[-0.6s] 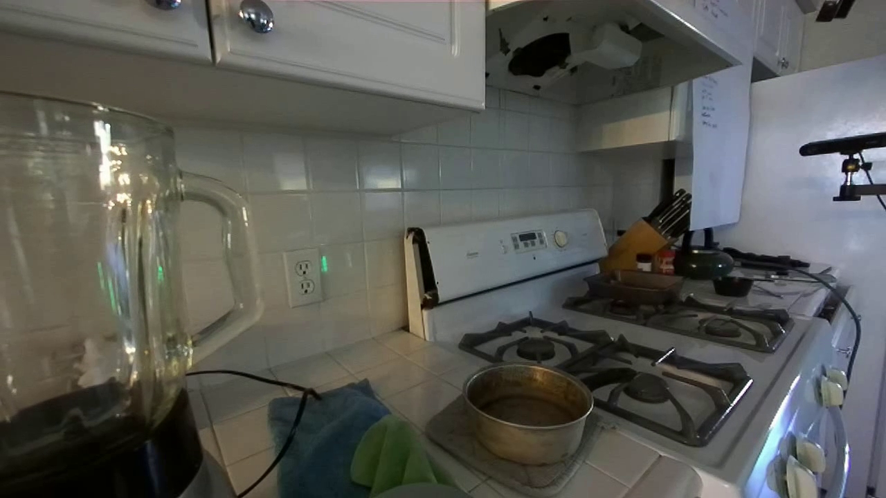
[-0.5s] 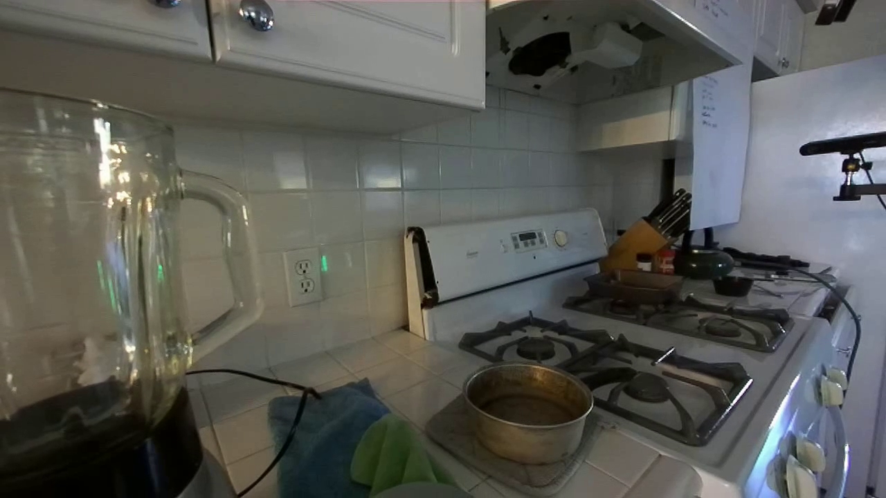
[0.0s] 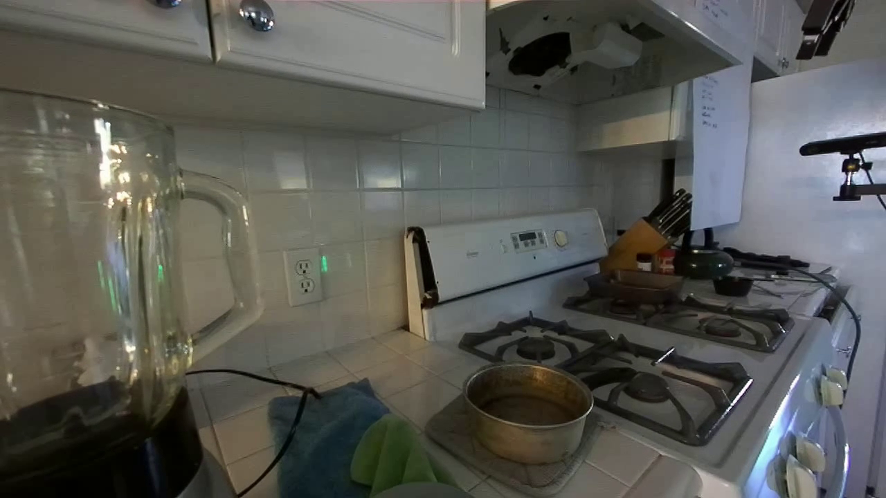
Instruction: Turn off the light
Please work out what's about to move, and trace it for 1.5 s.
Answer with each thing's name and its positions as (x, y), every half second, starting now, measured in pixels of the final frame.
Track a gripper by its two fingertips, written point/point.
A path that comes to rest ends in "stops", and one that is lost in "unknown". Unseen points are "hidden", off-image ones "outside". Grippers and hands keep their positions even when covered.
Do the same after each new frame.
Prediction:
gripper: (820, 56)/(805, 60) (815, 77)/(798, 81) (810, 101)/(794, 102) (799, 122)/(786, 120)

